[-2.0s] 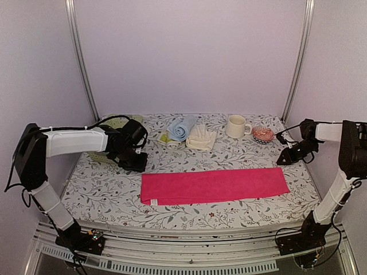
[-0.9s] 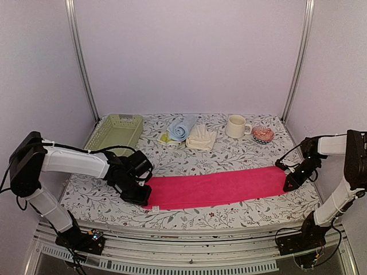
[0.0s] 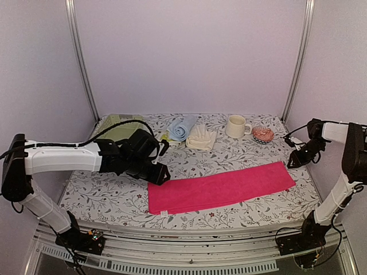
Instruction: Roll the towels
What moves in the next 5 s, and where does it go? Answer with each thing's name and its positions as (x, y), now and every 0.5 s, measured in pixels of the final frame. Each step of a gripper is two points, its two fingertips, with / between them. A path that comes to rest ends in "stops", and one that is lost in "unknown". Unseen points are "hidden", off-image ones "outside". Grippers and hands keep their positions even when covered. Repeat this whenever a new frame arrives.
pink towel: (220, 189) (220, 189) (220, 189) (226, 188) (235, 184) (234, 183) (226, 185) (220, 187) (215, 188) (211, 189) (209, 189)
robot's left gripper: (161, 176)/(170, 178) (161, 168)/(170, 171) (160, 169)/(169, 172) (157, 166)/(166, 169) (155, 166)/(164, 169) (154, 169)/(164, 173) (157, 171)/(166, 173) (160, 180)/(166, 181) (166, 189)/(169, 189) (165, 198)/(165, 198) (171, 197)/(171, 197)
robot's right gripper: (289, 166)/(293, 165) (285, 169)/(290, 167) (284, 174)/(289, 172) (288, 171)/(289, 171) (298, 156)/(299, 156) (288, 164)/(288, 164) (263, 173)/(264, 173) (233, 169)/(233, 169) (207, 180)/(208, 180) (189, 183)/(189, 183) (184, 189)/(184, 190)

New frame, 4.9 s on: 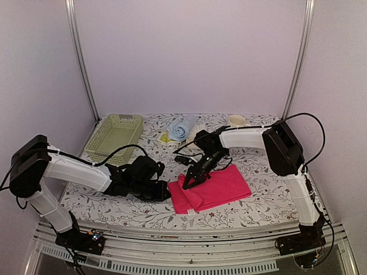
pink towel: (209, 189) (207, 189) (205, 189) (204, 190) (202, 190) (202, 190) (202, 190) (202, 190) (203, 190) (197, 187) (201, 192)
robot's left gripper: (170, 196)/(170, 196) (171, 199)/(171, 199) (171, 201)/(171, 201) (171, 201)/(171, 201) (161, 182)/(162, 182) (159, 157)/(179, 160) (167, 155)/(189, 162) (189, 147)/(209, 155) (184, 192)/(191, 195) (174, 188)/(181, 189) (180, 157)/(188, 161)
robot's right gripper: (184, 188)/(185, 188) (180, 188)/(180, 188) (177, 187)/(177, 187) (174, 184)/(174, 185) (176, 175)/(181, 177) (216, 119)/(226, 107) (234, 137)/(237, 123) (237, 150)/(246, 135) (224, 163)/(226, 160) (226, 172)/(228, 170) (234, 201)/(235, 197)

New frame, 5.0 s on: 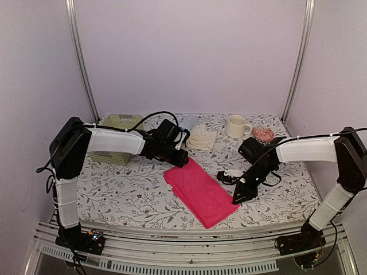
pink towel: (201, 192) (201, 192) (202, 192) (211, 186) stops
robot's left gripper: (180, 159)/(188, 162) (165, 170)/(174, 172) (165, 185)/(175, 185) (193, 170)/(201, 170) (183, 158)/(191, 160) (197, 172)/(203, 173) (186, 170)/(193, 171) (189, 155)/(199, 166) (202, 196)/(206, 209) (208, 208)/(211, 219) (206, 210)/(208, 213)
robot's right gripper: (234, 202)/(235, 198) (228, 179)/(229, 174) (227, 170)/(229, 165) (228, 168)/(231, 162) (223, 165)/(225, 161) (215, 168)/(217, 166) (212, 168)/(215, 166) (230, 150)/(231, 143) (235, 173)/(237, 163) (233, 174)/(234, 165) (235, 177)/(236, 168)

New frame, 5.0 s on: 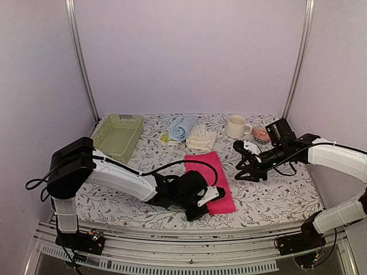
robot's left gripper: (207, 211)/(207, 212) (206, 212)/(206, 212) (206, 214)/(206, 214) (205, 214)/(206, 214) (193, 207)/(197, 211) (193, 204)/(200, 219) (208, 212)/(209, 224) (208, 209)/(208, 212) (208, 215)/(208, 216) (206, 214)/(206, 214) (206, 208)/(206, 208)
robot's right gripper: (236, 177)/(237, 168) (232, 210)/(230, 198) (220, 221)/(217, 207) (216, 214)/(215, 212) (215, 213)/(215, 213) (215, 214)/(214, 214) (215, 214)/(215, 214) (215, 214)/(215, 214) (219, 196)/(218, 195) (211, 197)/(212, 196) (230, 178)/(229, 172)

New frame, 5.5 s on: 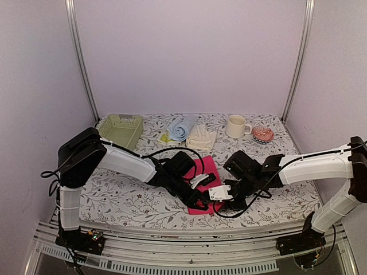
pink towel: (204, 186) (203, 186) (202, 187) (201, 191) (201, 191) (201, 191) (202, 192) (205, 191) (201, 193) (199, 196) (198, 199)
robot's left gripper: (206, 208)/(206, 208) (205, 208)/(205, 208) (184, 203)/(188, 207) (185, 215)/(188, 225) (204, 215)/(205, 225) (203, 212)/(204, 222) (204, 215)/(204, 216) (207, 212)/(208, 213) (206, 214)/(207, 214) (202, 212)/(204, 214) (175, 215)/(178, 221)
robot's right gripper: (219, 210)/(217, 201) (217, 214)/(216, 205) (214, 217)/(213, 215) (213, 215)/(213, 215) (214, 215)/(214, 215) (214, 215)/(214, 215) (218, 212)/(217, 210) (232, 197)/(231, 193) (216, 214)/(214, 206) (213, 217)/(212, 215) (206, 219)/(206, 217)

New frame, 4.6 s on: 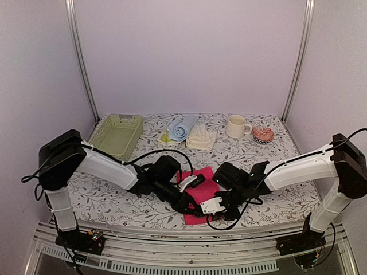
robot's left gripper: (198, 210)/(200, 212) (174, 219)/(177, 226) (191, 217)/(194, 228) (194, 209)/(195, 218) (200, 214)/(200, 216) (206, 211)/(206, 212) (205, 213)/(205, 213) (196, 211)/(198, 213) (171, 210)/(174, 220) (190, 209)/(193, 224) (193, 211)/(194, 218)
robot's right gripper: (213, 219)/(212, 217) (204, 217)/(204, 215) (204, 215)/(204, 215) (204, 216)/(204, 215) (215, 201)/(213, 198) (232, 206)/(230, 197) (214, 217)/(212, 206) (206, 216)/(206, 212) (201, 216)/(200, 214) stops

